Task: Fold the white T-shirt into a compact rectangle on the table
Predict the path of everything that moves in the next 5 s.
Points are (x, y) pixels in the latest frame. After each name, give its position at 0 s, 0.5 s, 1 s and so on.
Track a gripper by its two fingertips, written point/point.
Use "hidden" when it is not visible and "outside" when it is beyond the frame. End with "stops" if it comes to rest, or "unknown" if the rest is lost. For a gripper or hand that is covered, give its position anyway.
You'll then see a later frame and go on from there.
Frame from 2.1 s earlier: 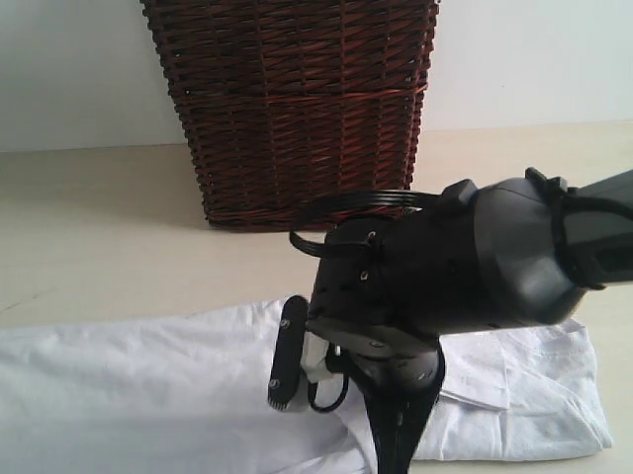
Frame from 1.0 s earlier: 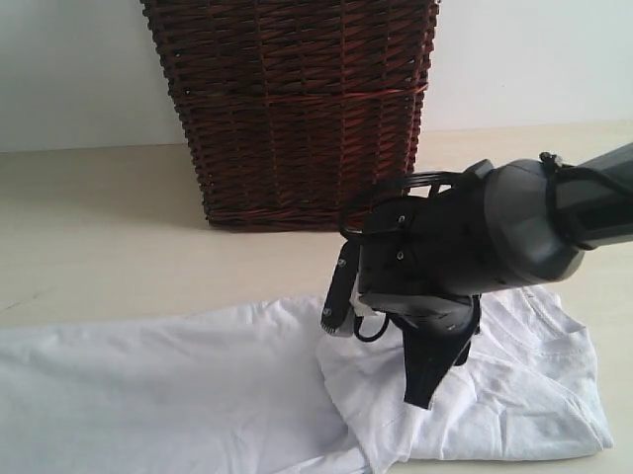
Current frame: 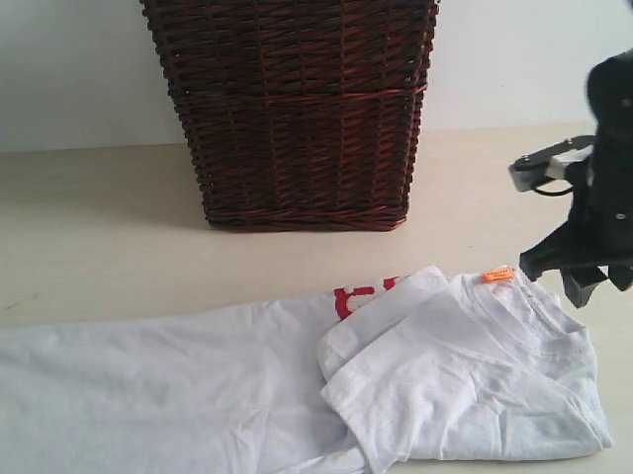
white T-shirt with red logo: (307, 383) (307, 383) (307, 383) (307, 383) (332, 379) (348, 371) (270, 381) (194, 400) (188, 400) stops
robot's right gripper: (569, 301)/(614, 285) (533, 314)/(581, 311) (491, 315)/(534, 318) (480, 333)/(522, 333) (578, 357)/(588, 354) (521, 231)/(531, 229) (243, 275)/(257, 272) (3, 414)/(76, 382) outside/(66, 321) (179, 385)/(202, 314) (139, 403)/(156, 345)

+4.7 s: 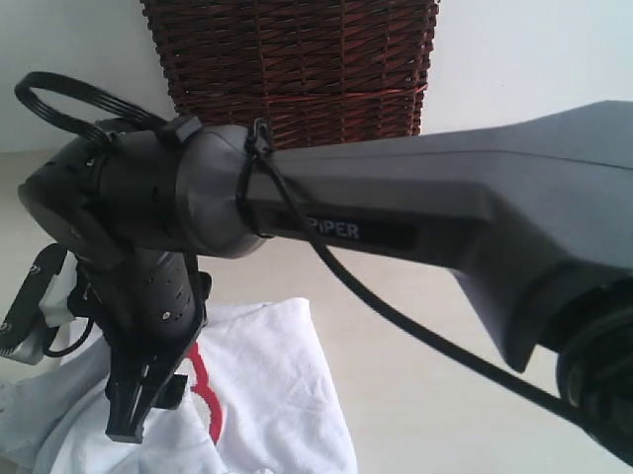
white T-shirt with red logo: (188, 400) (188, 400) (189, 401) (191, 402) (192, 403) (192, 403) (189, 390) (187, 385) (190, 397) (193, 397) (196, 397)
robot's right gripper: (170, 398)/(188, 329) (153, 411)/(158, 394) outside outside outside outside (183, 316)/(185, 308) (145, 379)/(156, 362) (114, 433)/(138, 368) outside (236, 332)/(236, 331)

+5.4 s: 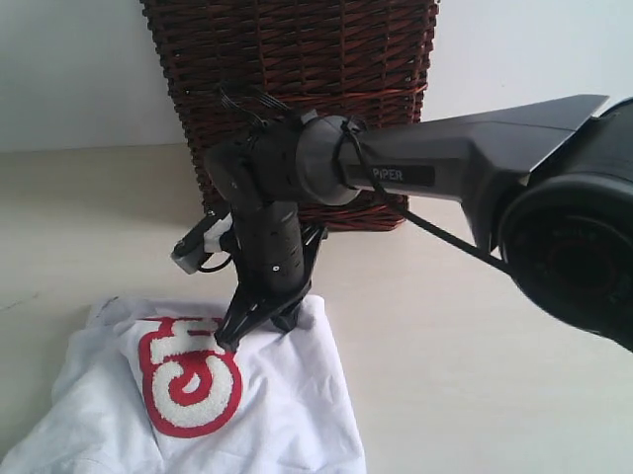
white T-shirt with red logo: (201, 395) (201, 395) (219, 389) (233, 384) stops
robot's right gripper: (285, 324)/(286, 324) (129, 354)/(129, 354) (226, 352)/(227, 351) (212, 292)/(212, 291) (220, 295)/(220, 294) (249, 369)/(249, 368) (185, 368)/(185, 367) (329, 286)/(329, 286) outside outside outside

